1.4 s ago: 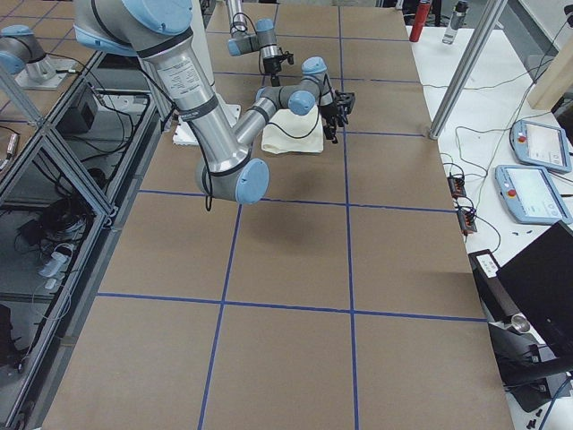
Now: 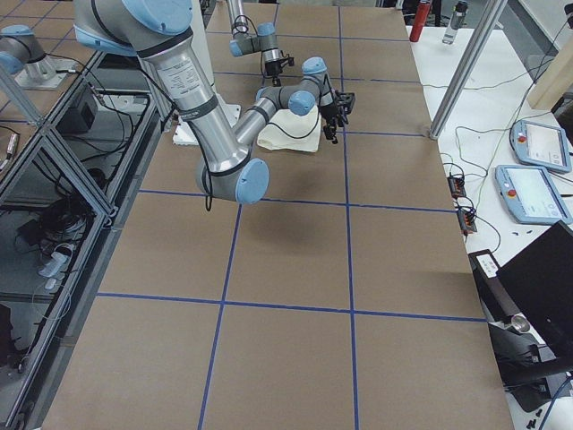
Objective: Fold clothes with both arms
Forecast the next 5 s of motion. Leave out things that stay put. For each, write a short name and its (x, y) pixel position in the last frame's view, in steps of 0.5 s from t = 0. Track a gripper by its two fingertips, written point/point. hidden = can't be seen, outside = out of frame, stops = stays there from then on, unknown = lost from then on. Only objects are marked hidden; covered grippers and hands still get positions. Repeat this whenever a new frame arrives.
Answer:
robot's left gripper: (281, 105)/(281, 105) (282, 103)/(282, 103) (288, 97)/(287, 97) (299, 81)/(298, 82) (305, 59)/(303, 64) (321, 26)/(315, 35) outside outside outside stops
robot's right gripper: (341, 128)/(336, 144) (341, 128)/(336, 143) (341, 128)/(336, 143) (338, 127)/(335, 142) (337, 134)/(337, 151) (338, 155)/(344, 174) (333, 194)/(343, 217) (304, 234)/(308, 261) (293, 239)/(293, 268) stops

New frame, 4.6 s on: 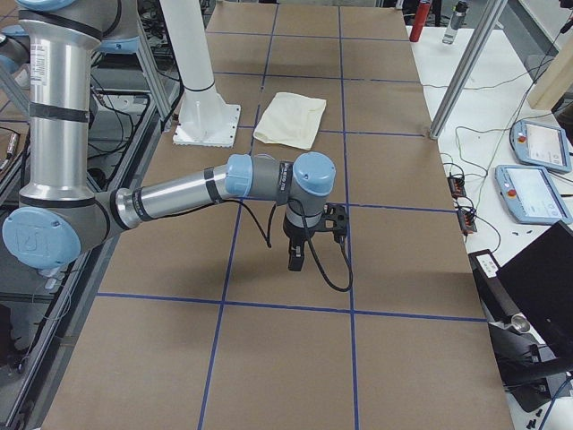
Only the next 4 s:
robot's right gripper: (293, 237)/(292, 267) (293, 237)/(293, 267) (293, 237)/(292, 267) (292, 238)/(292, 268) (289, 249)/(291, 279) (277, 270)/(278, 301) stops

